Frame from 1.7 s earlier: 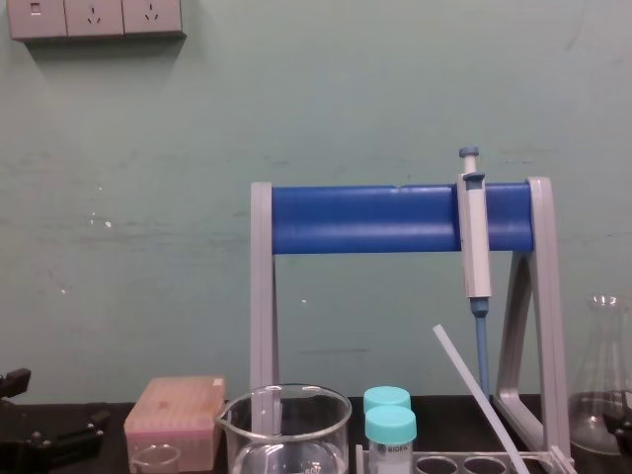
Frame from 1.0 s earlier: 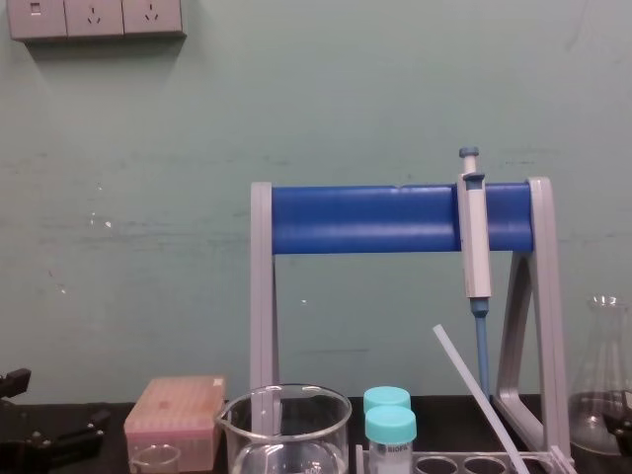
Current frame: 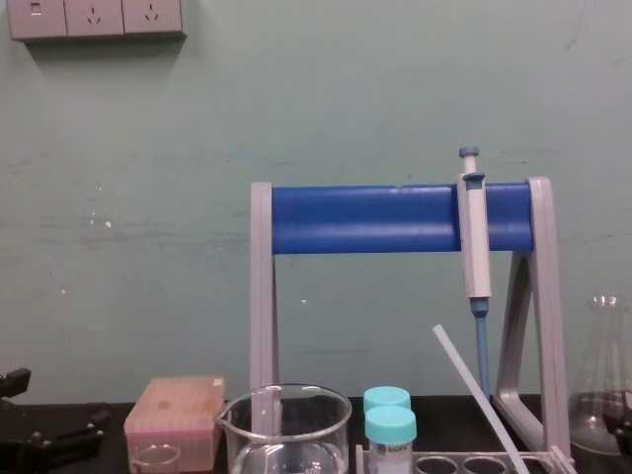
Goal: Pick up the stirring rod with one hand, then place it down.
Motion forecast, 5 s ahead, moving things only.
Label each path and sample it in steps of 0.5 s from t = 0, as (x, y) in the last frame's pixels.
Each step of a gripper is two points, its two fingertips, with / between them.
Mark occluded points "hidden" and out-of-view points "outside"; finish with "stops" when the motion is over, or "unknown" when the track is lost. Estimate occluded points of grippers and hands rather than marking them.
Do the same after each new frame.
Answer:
white stirring rod: (496, 426) (496, 426) (496, 426) (496, 426) (496, 426) (496, 426) (496, 426) (497, 425) (501, 415) (497, 319) (519, 271)
right black gripper: (607, 422)/(630, 380) (590, 356)/(630, 313) (532, 319)/(590, 273) (456, 349)/(513, 309) (434, 376)/(486, 345) (433, 382)/(481, 356) (440, 377)/(475, 358) (452, 372)/(469, 362) (460, 358)/(469, 354) (463, 248)/(472, 243) (493, 184)/(506, 177)

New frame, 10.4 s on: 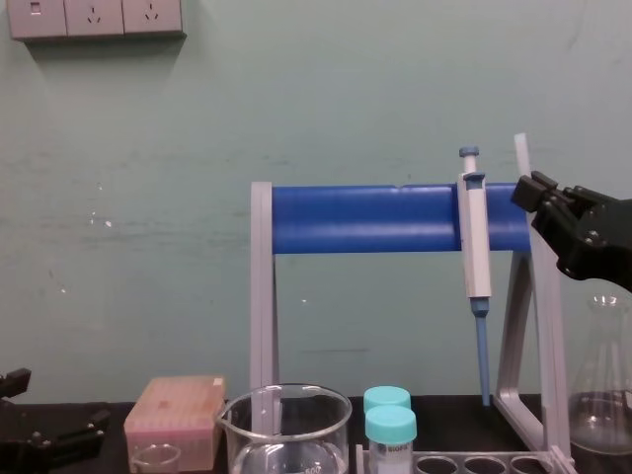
white stirring rod: (542, 287) (533, 318) (523, 348) (512, 378) (504, 402) (500, 415) (496, 425) stops
right black gripper: (518, 191)/(534, 184) (507, 226)/(522, 221) (495, 262)/(509, 257) (481, 299)/(493, 293) (471, 332)/(482, 326) (466, 349)/(477, 343) (457, 350)/(477, 337) (445, 353)/(485, 329) (487, 339)/(544, 315) (573, 363)/(625, 338) (603, 429)/(630, 387)

